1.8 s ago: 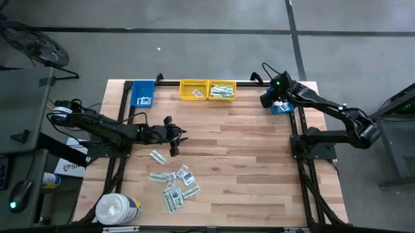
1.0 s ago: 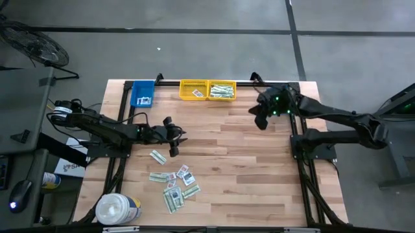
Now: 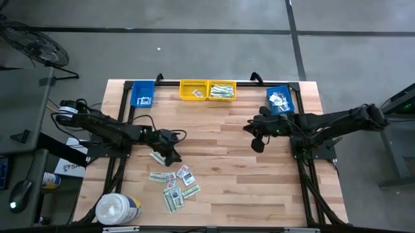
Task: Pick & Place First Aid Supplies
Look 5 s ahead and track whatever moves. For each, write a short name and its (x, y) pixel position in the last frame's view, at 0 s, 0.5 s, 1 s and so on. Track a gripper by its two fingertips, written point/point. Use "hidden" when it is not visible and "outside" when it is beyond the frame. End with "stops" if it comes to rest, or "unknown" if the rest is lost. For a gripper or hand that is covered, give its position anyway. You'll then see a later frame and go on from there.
robot's left gripper: (181, 157)/(182, 161) (182, 160)/(183, 163) (181, 164)/(183, 167) (179, 167)/(180, 171) (180, 166)/(181, 169) (182, 164)/(184, 167) (183, 165)/(185, 169) (182, 168)/(183, 171) (181, 170)/(181, 171) (185, 167)/(185, 167) (190, 152)/(190, 152)
robot's right gripper: (243, 129)/(243, 128) (242, 134)/(242, 133) (242, 137)/(242, 136) (242, 137)/(242, 137) (241, 139)/(241, 138) stops

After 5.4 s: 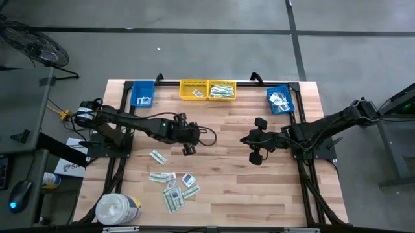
robot's left gripper: (193, 133)/(193, 133) (193, 117)/(193, 117) (198, 91)/(198, 91) (191, 78)/(191, 78) (184, 81)/(184, 81) (181, 86)/(181, 86) (183, 88)/(184, 89) (184, 85)/(189, 87) (168, 111)/(172, 114) (156, 137)/(160, 140) (148, 146)/(153, 149)

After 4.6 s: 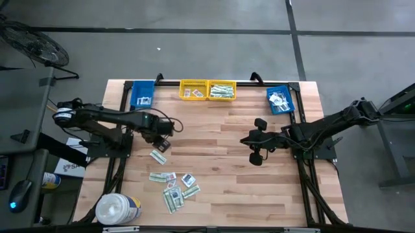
green and white wrapped bandage: (158, 157) (158, 157) (158, 157) (158, 157) (158, 157) (158, 157) (159, 157) (162, 158) (165, 159) (167, 159) (176, 149)
robot's left gripper: (154, 139)/(158, 143) (147, 147)/(151, 150) (147, 148)/(151, 151) (151, 150)/(154, 153) (147, 151)/(151, 154) (149, 152)/(153, 154) (148, 153)/(152, 155) (154, 155)/(158, 157) (157, 157)/(161, 158) (159, 155)/(159, 156) (169, 148)/(169, 148)

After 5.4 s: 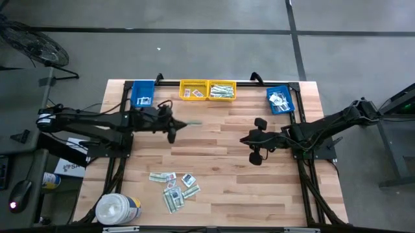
green and white wrapped bandage: (193, 123) (212, 104) (224, 91) stops
robot's left gripper: (186, 124)/(186, 124) (206, 104)/(206, 104) (219, 90)/(219, 90) (213, 85)/(213, 85) (214, 88)/(215, 88) (213, 89)/(217, 89) (201, 102)/(204, 105) (181, 130)/(183, 135) (161, 155)/(163, 161) (164, 168)/(162, 174) (171, 170)/(168, 175)

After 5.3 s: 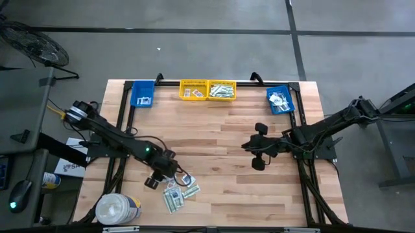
green and white wrapped bandage: (158, 177) (158, 177) (158, 177) (158, 177) (159, 178) (161, 177) (171, 178) (184, 168) (192, 162) stops
robot's left gripper: (169, 173)/(166, 179) (167, 174)/(164, 180) (168, 175)/(164, 180) (167, 175)/(164, 180) (164, 177)/(164, 177) (164, 177)/(164, 177) (179, 166)/(179, 166) (194, 150)/(194, 150) (192, 155)/(191, 157) (196, 148)/(193, 155) (194, 152)/(192, 158)

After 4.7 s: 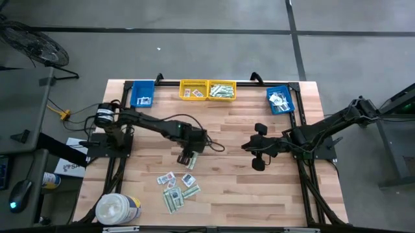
green and white wrapped bandage: (193, 161) (192, 160) (191, 159) (192, 153) (201, 128) (211, 103) (218, 91) (220, 89) stops
robot's left gripper: (196, 148)/(193, 154) (194, 153)/(192, 159) (192, 155)/(192, 155) (191, 153)/(191, 153) (203, 133)/(203, 133) (211, 101)/(211, 101) (214, 82)/(214, 82) (216, 80)/(216, 80) (214, 85)/(214, 85) (215, 87)/(216, 88) (208, 82)/(211, 84)

